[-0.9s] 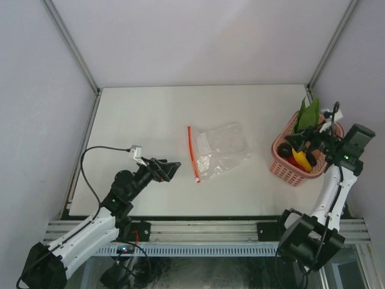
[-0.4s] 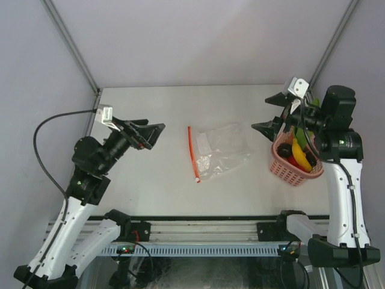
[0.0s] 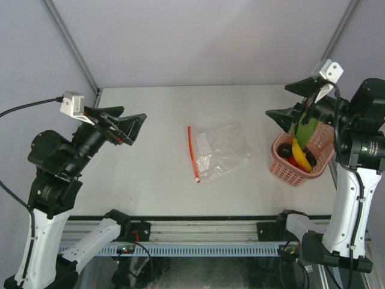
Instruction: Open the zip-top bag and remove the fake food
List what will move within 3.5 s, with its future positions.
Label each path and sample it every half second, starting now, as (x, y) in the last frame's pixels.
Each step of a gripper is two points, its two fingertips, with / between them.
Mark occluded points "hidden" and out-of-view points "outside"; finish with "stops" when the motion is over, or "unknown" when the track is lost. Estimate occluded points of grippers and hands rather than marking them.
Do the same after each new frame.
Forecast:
robot's left gripper: (125, 106)/(145, 113) (110, 107)/(132, 115) (107, 113)/(130, 121) (114, 115)/(136, 122) (114, 113)/(136, 121) (118, 114)/(139, 122) stops
robot's right gripper: (268, 110)/(286, 87) (276, 109)/(293, 87) (279, 108)/(298, 89) stops

